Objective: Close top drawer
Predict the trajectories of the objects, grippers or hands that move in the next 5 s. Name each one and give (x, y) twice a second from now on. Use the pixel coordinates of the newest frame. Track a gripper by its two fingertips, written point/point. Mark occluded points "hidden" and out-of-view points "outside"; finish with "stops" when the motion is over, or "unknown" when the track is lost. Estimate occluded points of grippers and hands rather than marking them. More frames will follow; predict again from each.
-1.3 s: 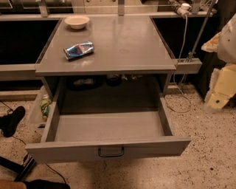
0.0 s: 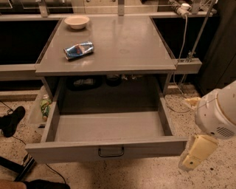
grey top drawer: (110, 113) (110, 113) (110, 113) (110, 113) (110, 113) (110, 113) (110, 109) (110, 100) (110, 94) (110, 94) (109, 91)
robot gripper: (183, 101)/(182, 168) (173, 110)/(176, 179) (151, 125)/(161, 186) (132, 138)/(150, 188) (131, 142)/(150, 188) (130, 144)/(149, 188) (129, 141)/(142, 188) (125, 135)/(134, 183) (123, 131)/(130, 178) (128, 125)/(133, 168) (130, 118)/(133, 158)

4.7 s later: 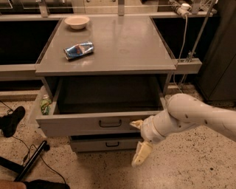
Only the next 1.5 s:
grey top drawer: (110, 94) (109, 89) (109, 84) (109, 82)
robot gripper: (130, 123)/(134, 165) (130, 115)/(133, 155) (129, 107)/(131, 145) (136, 108)/(135, 141)

